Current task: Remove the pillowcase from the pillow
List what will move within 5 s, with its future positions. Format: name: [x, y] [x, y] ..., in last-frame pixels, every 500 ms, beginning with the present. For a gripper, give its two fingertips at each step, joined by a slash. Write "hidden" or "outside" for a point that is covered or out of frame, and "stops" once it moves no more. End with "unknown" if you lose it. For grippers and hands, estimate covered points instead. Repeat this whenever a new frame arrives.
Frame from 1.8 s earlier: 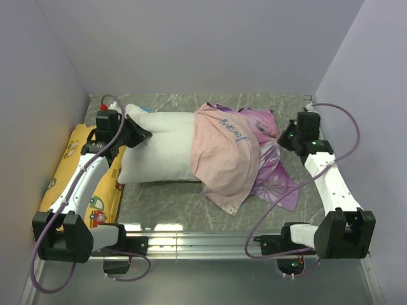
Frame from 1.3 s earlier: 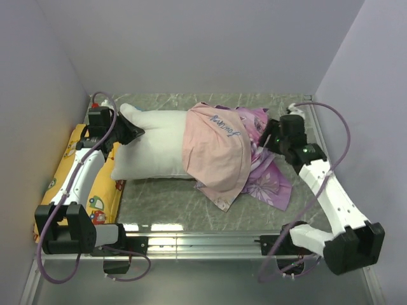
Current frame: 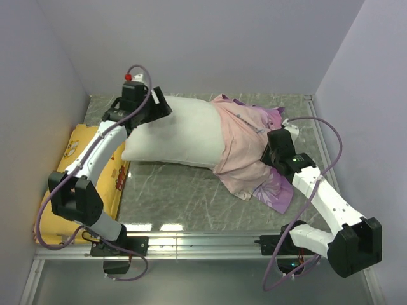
white pillow: [194, 133] [195, 135] [196, 133] [200, 131] [193, 139] [189, 143] [187, 143] [188, 141] [189, 140] [189, 137] [185, 137]
pink and purple pillowcase: [251, 150] [251, 150] [250, 148] [254, 138] [254, 132] [250, 137] [242, 148] [238, 152] [237, 148] [239, 144] [241, 138]
robot's left gripper: [154, 116]/[171, 110] [172, 163]/[192, 157] [186, 153]/[191, 152] [194, 144]/[194, 144] [192, 130]/[192, 130] [173, 110]/[173, 110] [167, 108]/[184, 102] [169, 145]/[186, 139] [180, 134]/[181, 134] [177, 128]/[177, 128] [157, 118]/[157, 118]
robot's right gripper: [264, 156]/[270, 158] [260, 154]/[273, 158] [251, 147]/[272, 150] [230, 168]/[252, 166] [253, 143]/[253, 143] [259, 119]/[259, 119] [244, 129]/[244, 129] [242, 126]/[242, 126] [232, 129]/[252, 130] [229, 151]/[229, 151] [280, 143]/[280, 143]

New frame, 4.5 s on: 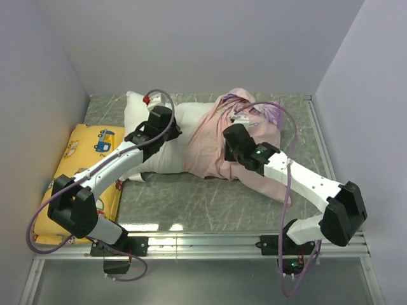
white pillow: [189, 137] [185, 137] [183, 137] [186, 139] [187, 139] [191, 140] [179, 125] [182, 130] [183, 137] [186, 136] [192, 131]
pink and purple pillowcase: [239, 144] [241, 138] [242, 134] [245, 130] [258, 155] [261, 149] [264, 137] [266, 148] [266, 159] [268, 164] [273, 167]
robot's left gripper: [177, 128]/[177, 128] [157, 118]/[157, 118] [164, 120]/[164, 120] [168, 117]/[168, 117] [194, 125]/[217, 125] [203, 151]/[215, 151] [176, 126]/[176, 126] [174, 134]/[175, 134] [173, 146]/[173, 146] [167, 123]/[167, 123] [198, 118]/[198, 118]
robot's right gripper: [229, 151]/[229, 151] [280, 143]/[280, 143] [236, 154]/[255, 156] [261, 158]/[261, 158] [259, 149]/[259, 149] [258, 149]/[258, 149] [286, 140]/[286, 140] [276, 140]/[289, 145] [244, 136]/[263, 139] [274, 139]/[274, 139] [279, 132]/[288, 139]

